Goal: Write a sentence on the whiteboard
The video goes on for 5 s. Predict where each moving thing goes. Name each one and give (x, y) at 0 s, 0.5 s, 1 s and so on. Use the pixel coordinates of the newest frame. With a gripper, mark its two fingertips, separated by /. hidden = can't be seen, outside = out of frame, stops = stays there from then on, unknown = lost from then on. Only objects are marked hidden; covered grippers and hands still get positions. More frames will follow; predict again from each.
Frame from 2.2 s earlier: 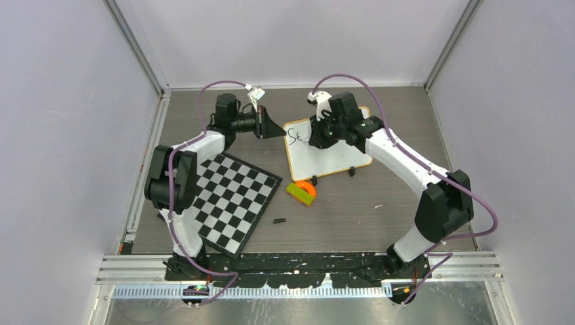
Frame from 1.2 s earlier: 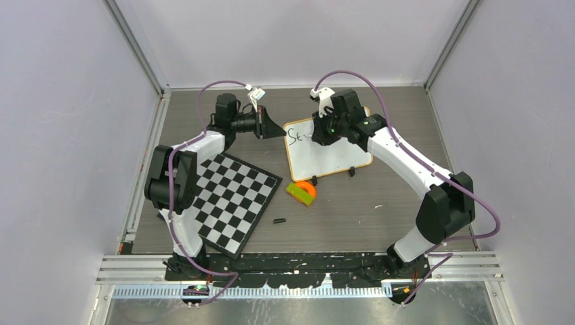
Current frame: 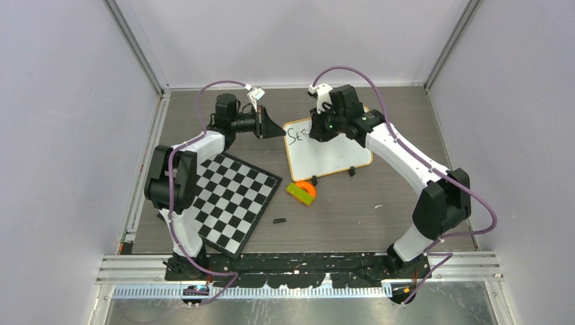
robot's right gripper: (312, 135)/(315, 134) (314, 139)/(316, 138) (318, 139)/(320, 138) (318, 136)/(320, 135) (320, 131)/(323, 130) (320, 131)/(322, 130) (319, 144)/(321, 143) (317, 143)/(320, 142) (320, 135)/(322, 134) stops

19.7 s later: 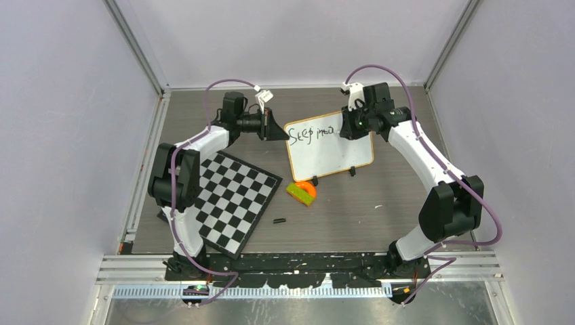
white marker pen: (345, 133) (345, 132) (352, 130) (350, 128) (351, 132) (354, 127) (350, 134) (350, 137) (359, 130) stops
robot's right gripper: (343, 134)/(345, 134) (342, 133)/(344, 132) (349, 133)/(351, 132) (348, 129)/(350, 128) (349, 133)/(351, 132) (352, 126)/(354, 126) (352, 135)/(354, 134) (344, 138)/(346, 137) (357, 131)/(359, 130) stops

